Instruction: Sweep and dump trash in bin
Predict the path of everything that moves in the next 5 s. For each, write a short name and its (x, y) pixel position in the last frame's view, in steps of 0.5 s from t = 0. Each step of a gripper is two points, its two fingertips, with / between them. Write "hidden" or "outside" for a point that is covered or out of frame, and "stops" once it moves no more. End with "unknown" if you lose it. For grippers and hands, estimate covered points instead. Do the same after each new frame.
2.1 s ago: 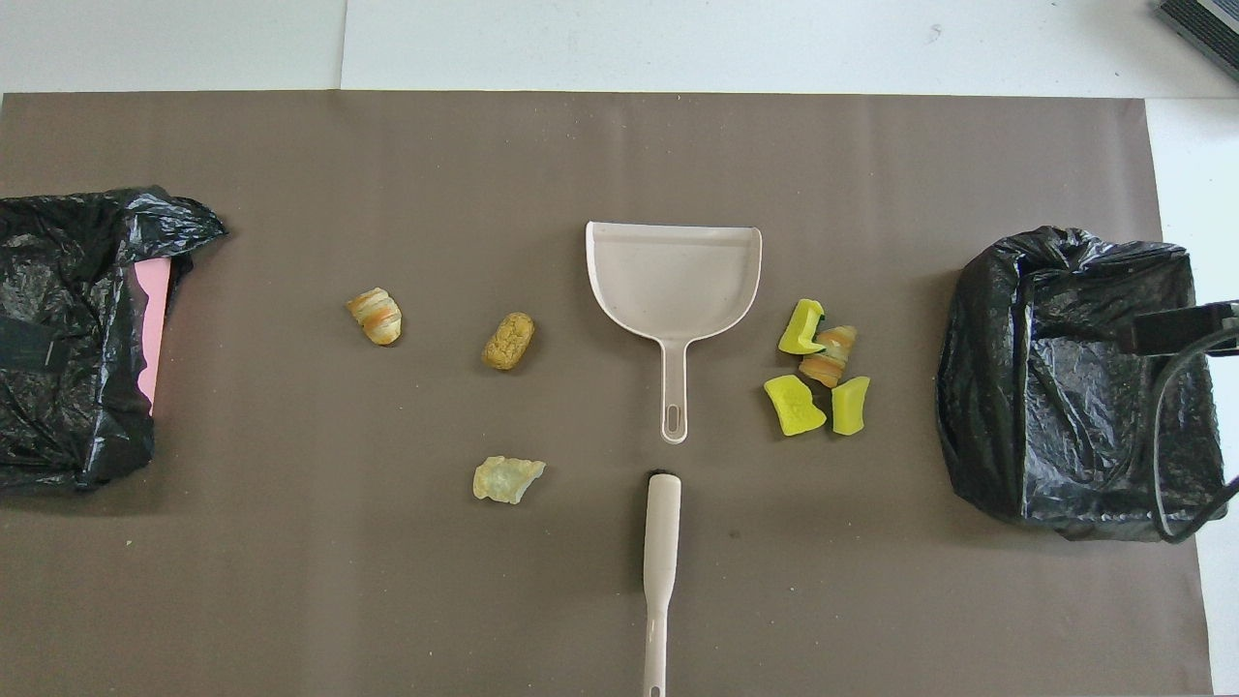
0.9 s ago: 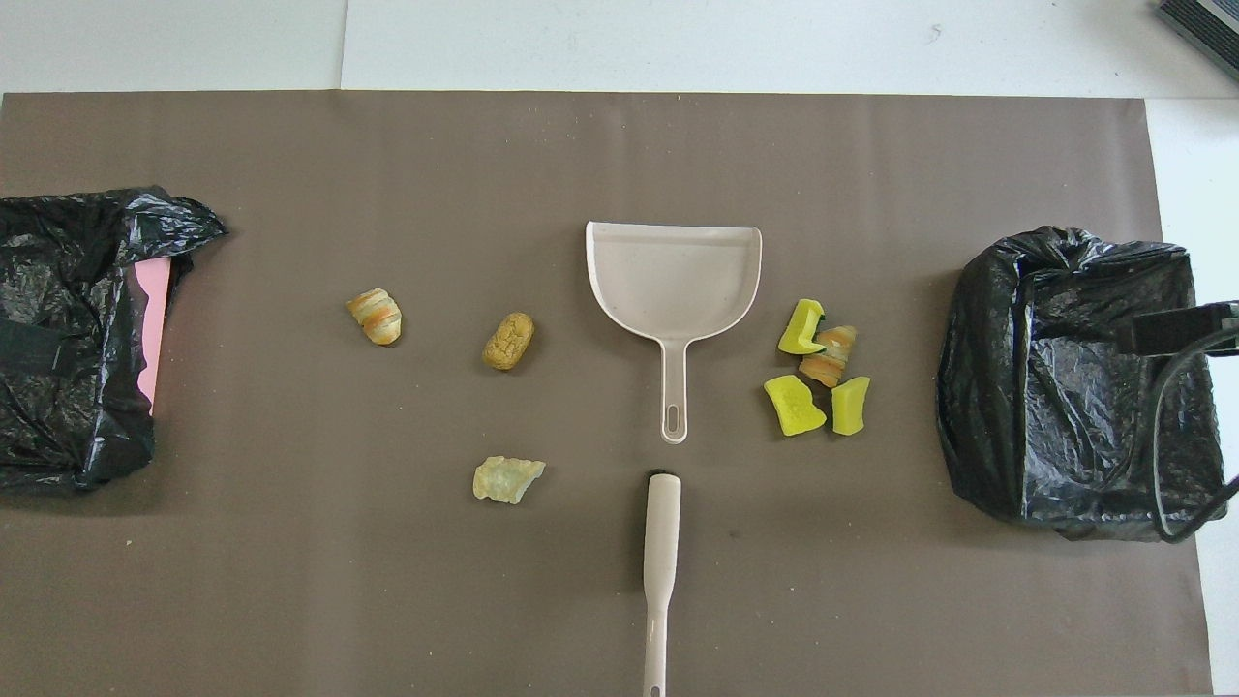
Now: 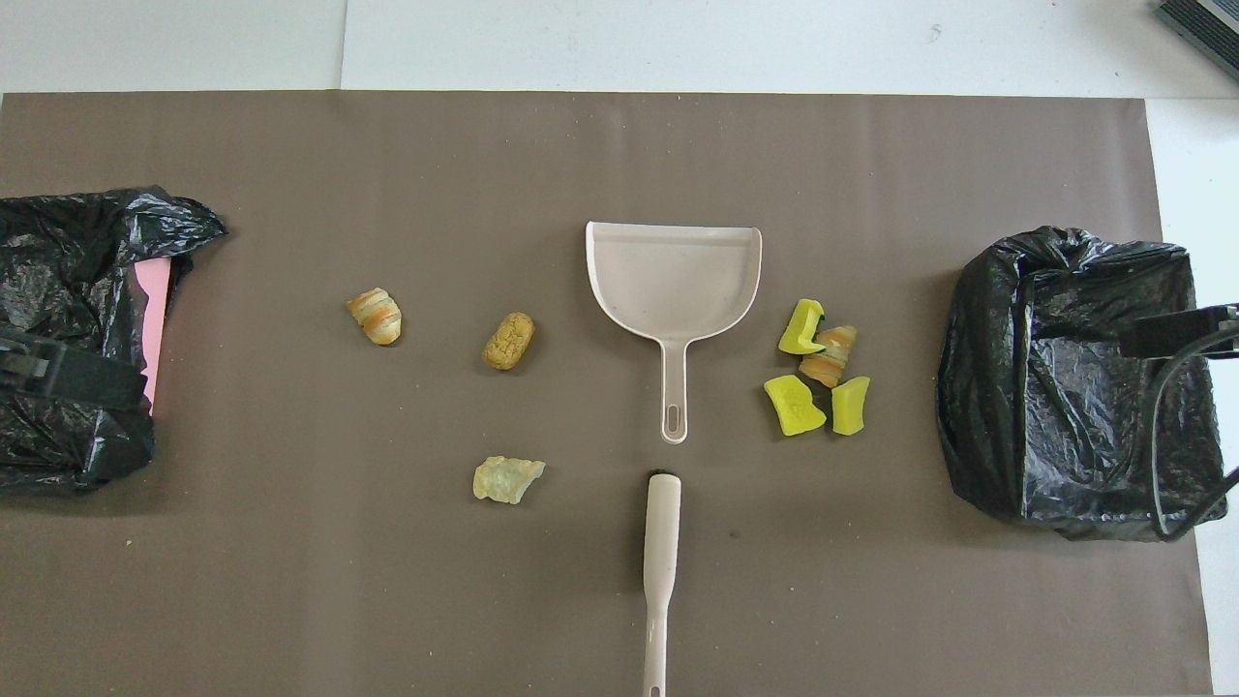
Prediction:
beige hand brush: (660, 585) (660, 585) (660, 585) (660, 585) (660, 585) (660, 585) (660, 585) (651, 578) (541, 514) (407, 405) (327, 346)
robot's left gripper: (140, 391)/(15, 365) (319, 480)/(208, 447) (510, 537)/(412, 511) (609, 602)/(522, 578) (681, 643)/(605, 621) (689, 652)/(618, 633) (675, 642)/(630, 632) (655, 633)/(635, 630) (555, 566)/(534, 567) (415, 442)/(393, 442) (331, 384)/(310, 383)
robot's right gripper: outside/(1131, 341) outside/(1131, 341) outside/(1131, 341) outside/(1131, 341) outside/(1131, 341) outside/(1131, 341) outside/(1131, 341) outside/(1128, 354) (1149, 346)/(1040, 361) (892, 343)/(802, 353) (753, 373)/(678, 381)

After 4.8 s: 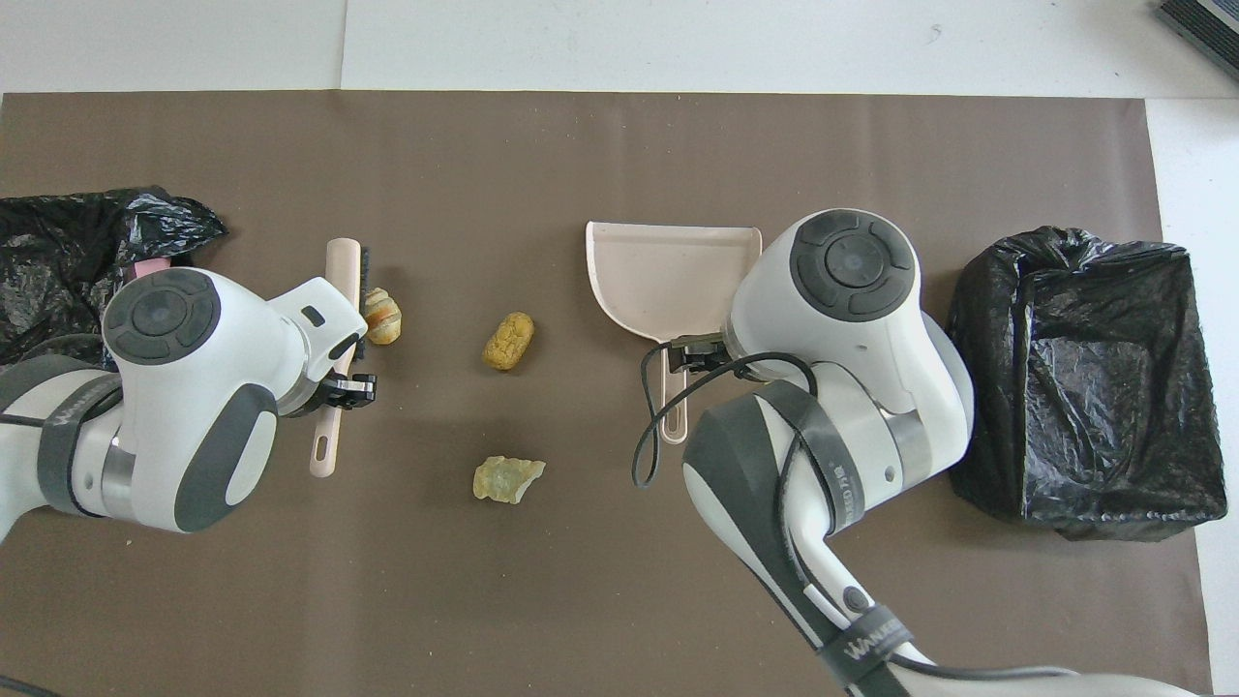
beige dustpan: (674, 296) (674, 296) (674, 296) (670, 293) (642, 268) (631, 335) (637, 392) (651, 424) (645, 431) stops
beige hand brush: (335, 354) (311, 329) (342, 346) (411, 385) (420, 398) (380, 399) (396, 394) (432, 402) (483, 433) (537, 480) (519, 515)
orange striped toy croissant: (376, 316) (376, 316) (399, 323) (475, 355) (502, 378) (503, 379) (503, 379) (503, 379) (547, 402) (605, 444) (618, 455)
golden brown nugget: (507, 341) (507, 341) (508, 341) (518, 340) (528, 337) (529, 337) (529, 337) (529, 337) (553, 337) (570, 358) (570, 364)
robot's left gripper: (346, 398)/(324, 398) (308, 365)/(288, 363) (339, 390)/(319, 386) (405, 431)/(387, 423) (399, 448)/(383, 436) (363, 447)/(343, 440) (397, 434)/(377, 431) (439, 447)/(420, 444) (467, 467)/(449, 459) (543, 538)/(525, 530) (534, 552)/(511, 551)
robot's right gripper: (774, 356)/(695, 364) (731, 404)/(659, 414) (719, 407)/(649, 413) (693, 407)/(668, 407) (711, 375)/(688, 385) (762, 374)/(752, 397) (772, 389)/(771, 414) (781, 410)/(782, 435) (774, 417)/(774, 443) stops

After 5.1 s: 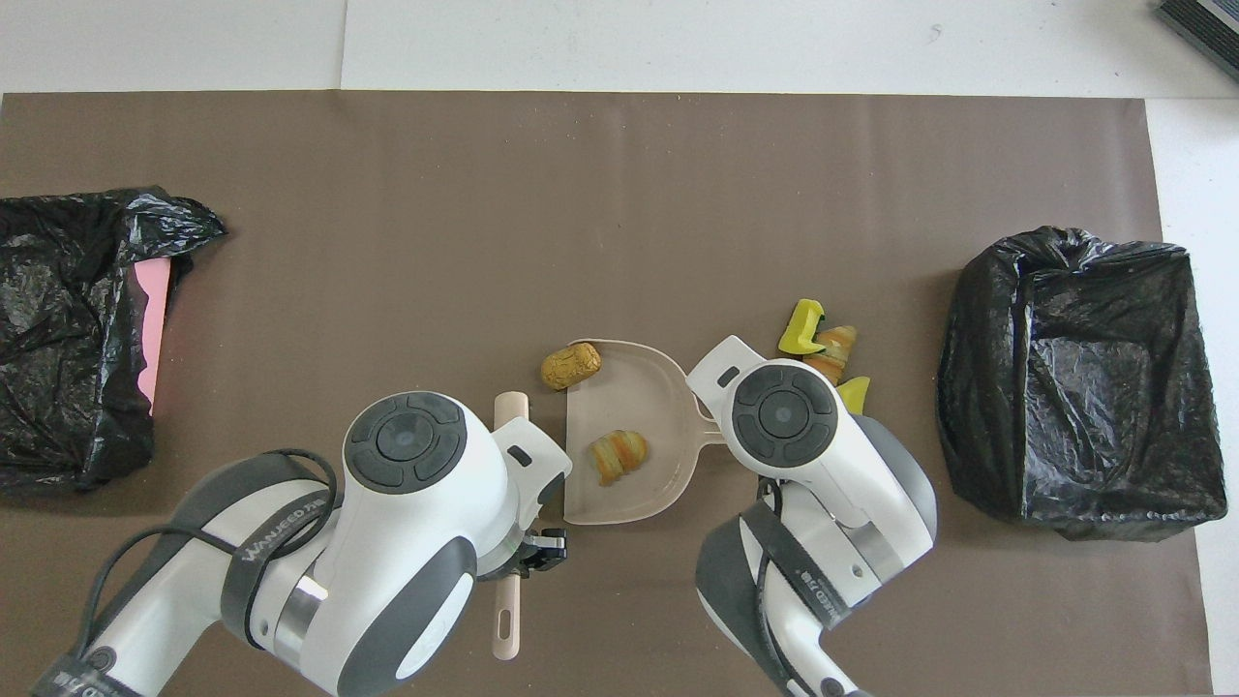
beige dustpan: (641, 432) (635, 432) (635, 432) (635, 432) (635, 432) (635, 432) (635, 432) (635, 432) (645, 421) (731, 383) (884, 325)
beige hand brush: (509, 523) (482, 561) (562, 545) (590, 521) (517, 472) (478, 441) (553, 487) (564, 461) (508, 488) (517, 557) (573, 636)
orange striped toy croissant: (618, 455) (614, 453) (617, 453) (644, 447) (643, 447) (643, 447) (643, 447) (643, 447) (652, 439) (733, 404) (879, 350)
golden brown nugget: (569, 364) (565, 364) (565, 364) (565, 364) (565, 364) (572, 366) (638, 389) (645, 391) (651, 381) (720, 334) (846, 261)
pale yellow crumpled scrap: hidden (509, 484) (569, 456) (611, 439) (598, 450) (565, 474) (586, 488) (602, 490) (607, 481) (682, 445) (822, 387)
robot's left gripper: (524, 566)/(502, 567) (515, 592)/(496, 605) (596, 581)/(577, 590) (629, 559)/(609, 565) (530, 509)/(508, 512) (478, 480)/(458, 477) (559, 538)/(540, 532) (574, 500)/(553, 498) (516, 524)/(494, 527) (549, 607)/(528, 610) (598, 685)/(578, 689)
robot's right gripper: (768, 417)/(768, 442) (764, 416)/(764, 441) (764, 416)/(764, 441) (764, 416)/(764, 441) (764, 416)/(764, 441) (764, 416)/(764, 441) (764, 416)/(764, 441) (764, 416)/(764, 441) (766, 413)/(767, 439) (836, 386)/(834, 413) (1056, 344)/(1049, 374)

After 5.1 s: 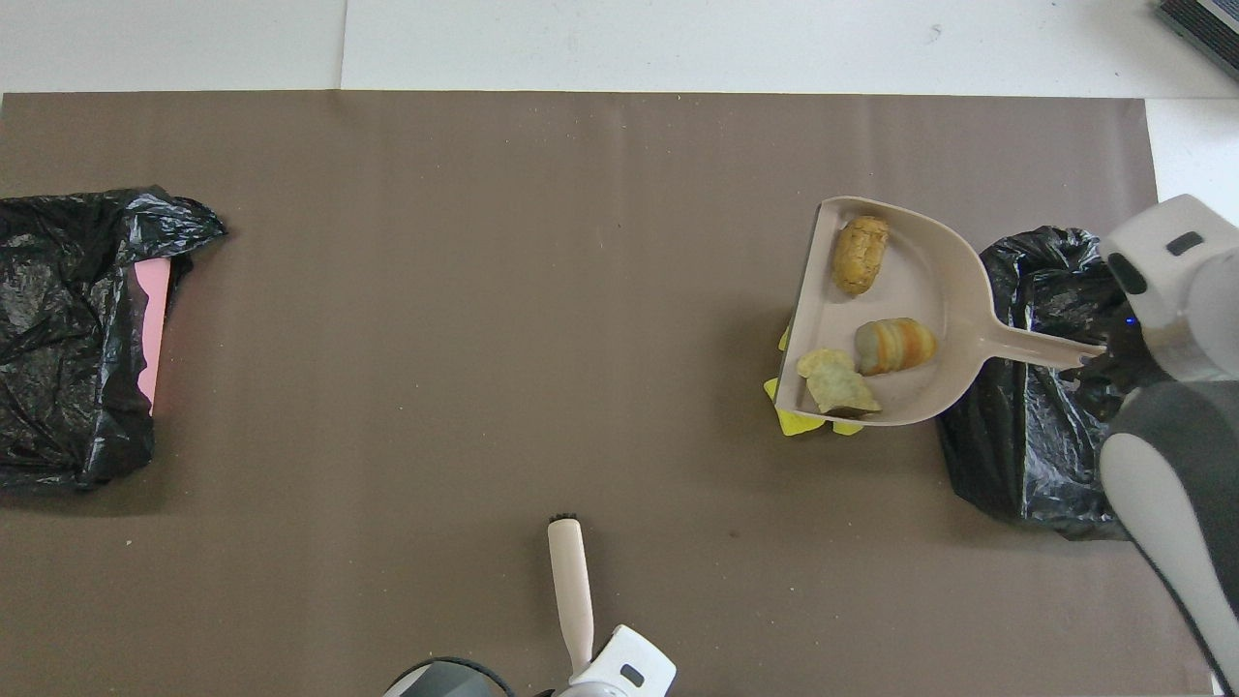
beige dustpan: (900, 319) (1075, 321) (1179, 336) (1179, 367) (1181, 387) (1200, 378) (1221, 362) (1223, 380) (1100, 338) (880, 287) (740, 289)
beige hand brush: (579, 645) (587, 641) (589, 635) (592, 626) (601, 619) stops
orange striped toy croissant: (894, 345) (1067, 346) (1174, 358) (1180, 380) (1158, 403) (1126, 407) (1107, 397) (1107, 397) hidden hidden hidden
golden brown nugget: (859, 254) (1039, 255) (1133, 275) (1112, 318) (1102, 352) (1090, 366) (1076, 368) (1076, 368) hidden hidden hidden
pale yellow crumpled scrap: (836, 381) (1013, 384) (1125, 403) (1148, 437) (1157, 465) (1121, 456) (1082, 428) (1082, 428) hidden hidden hidden
robot's left gripper: (599, 688)/(578, 692) (612, 685)/(592, 689) (603, 681)/(583, 683) (608, 681)/(574, 684) (622, 644)/(546, 651) (541, 448)/(458, 450) (363, 341)/(262, 334) (173, 339)/(50, 325) (104, 334)/outside (92, 339)/outside (81, 340)/outside
robot's right gripper: (1085, 341)/(1078, 372) outside outside outside outside outside outside outside outside (1013, 397)/(986, 418) (758, 397)/(730, 404)

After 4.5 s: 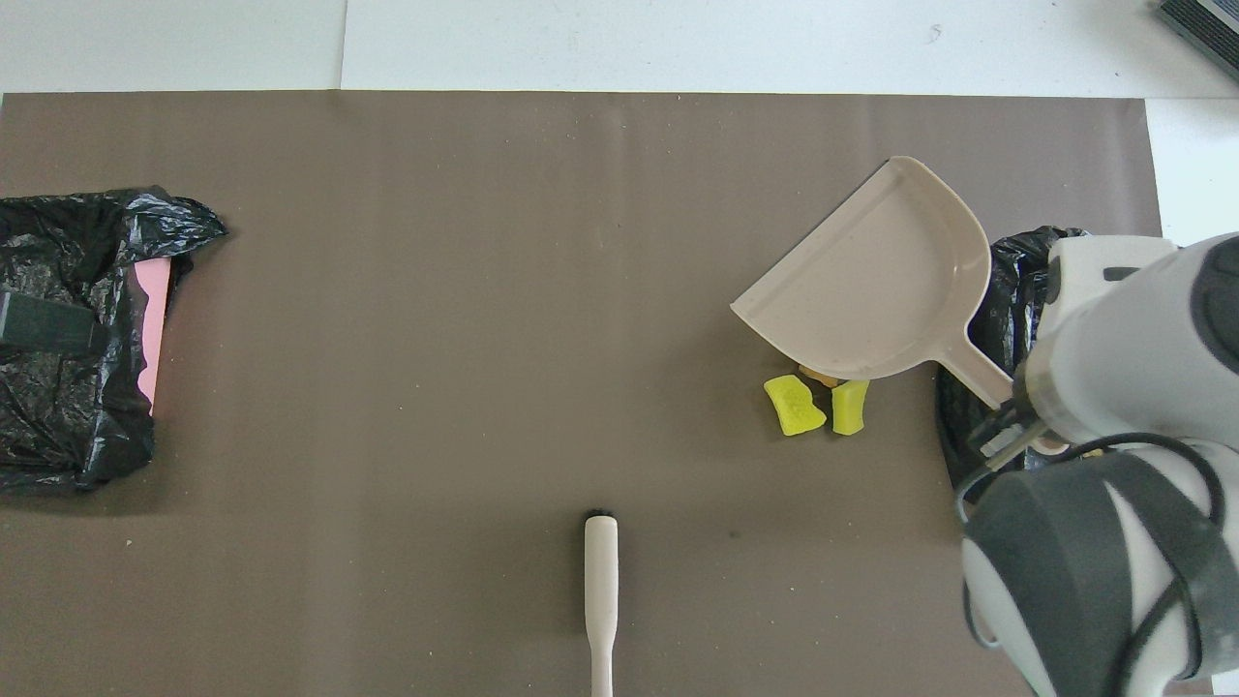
beige dustpan: (887, 287) (747, 288) (607, 290) (591, 287) stops
robot's left gripper: (92, 339)/outside (83, 340)/outside (74, 341)/outside (79, 342)/outside (88, 343)/outside (97, 343)/outside (149, 310)/(26, 292) (392, 308)/(296, 283) (564, 349)/(484, 331) (613, 361)/(539, 353) (619, 371)/(549, 368)
robot's right gripper: (1026, 397)/(1000, 419) (765, 397)/(738, 405) (623, 405)/(596, 405) (602, 399)/(577, 399) (610, 404)/(578, 403) (646, 393)/(567, 392) (666, 533)/(577, 539) (673, 671)/(591, 672) outside/(579, 695) (640, 695)/(571, 693) (599, 688)/(576, 687)

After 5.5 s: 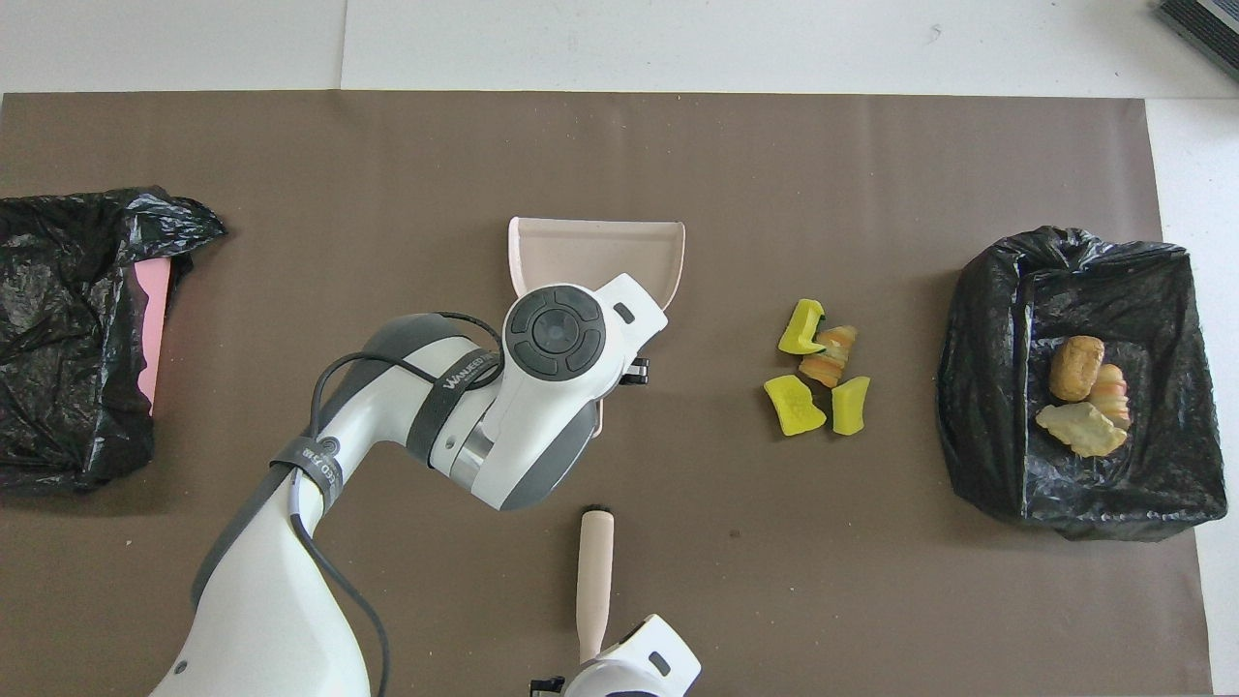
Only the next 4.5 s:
beige dustpan: (596, 292) (589, 281) (581, 294) (590, 347) (603, 369) (614, 383) (607, 399) (606, 401) (588, 395) (472, 373)
beige hand brush: (592, 618) (629, 606) (709, 551) (868, 435) (899, 410) (841, 408) (725, 436) (668, 442) (727, 444) (741, 506)
orange striped toy croissant: (829, 356) (829, 356) (829, 356) (829, 356) (827, 356) (793, 363) (678, 389) (617, 397) (600, 388) (494, 367)
L-shaped yellow sponge piece: (802, 327) (802, 327) (802, 327) (802, 327) (800, 327) (771, 332) (663, 351) (590, 361) (572, 352) (467, 325)
wide yellow sponge piece: (794, 405) (794, 405) (794, 405) (794, 405) (794, 405) (765, 414) (656, 446) (604, 450) (583, 441) (466, 421)
small yellow sponge piece: (850, 405) (850, 405) (850, 405) (850, 405) (849, 405) (818, 411) (700, 437) (637, 460) (631, 453) (526, 438)
robot's left gripper: (607, 373)/(577, 371) (590, 364)/(566, 362) (528, 381)/(507, 367) (505, 401)/(493, 379) (520, 418)/(512, 395) (522, 427)/(514, 404) (517, 450)/(509, 427) (514, 449)/(507, 426) (492, 436)/(487, 412) (380, 402)/(376, 376)
robot's right gripper: (601, 685)/(580, 684) (642, 667)/(621, 667) (721, 615)/(698, 616) (884, 497)/(861, 500) (932, 447)/(911, 452) (876, 442)/(856, 446) (746, 482)/(727, 484) (678, 489)/(660, 489) (746, 484)/(725, 486) (759, 567)/(734, 567)

